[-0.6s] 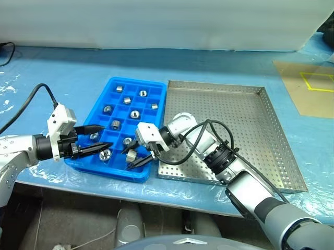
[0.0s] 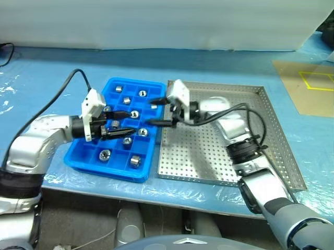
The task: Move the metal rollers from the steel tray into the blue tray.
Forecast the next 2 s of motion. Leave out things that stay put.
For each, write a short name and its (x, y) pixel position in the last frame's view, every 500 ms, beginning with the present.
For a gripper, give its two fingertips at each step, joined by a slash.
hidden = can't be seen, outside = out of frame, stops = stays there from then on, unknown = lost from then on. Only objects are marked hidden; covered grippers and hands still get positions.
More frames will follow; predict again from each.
metal roller: (135, 161) (125, 165) stops
left gripper: (131, 114)/(137, 130) (157, 97)/(164, 109) (158, 93)/(166, 105) stops
right gripper: (148, 102)/(146, 122) (201, 95)/(187, 106) (210, 89)/(194, 99) (212, 88)/(196, 98) (214, 87)/(197, 97)

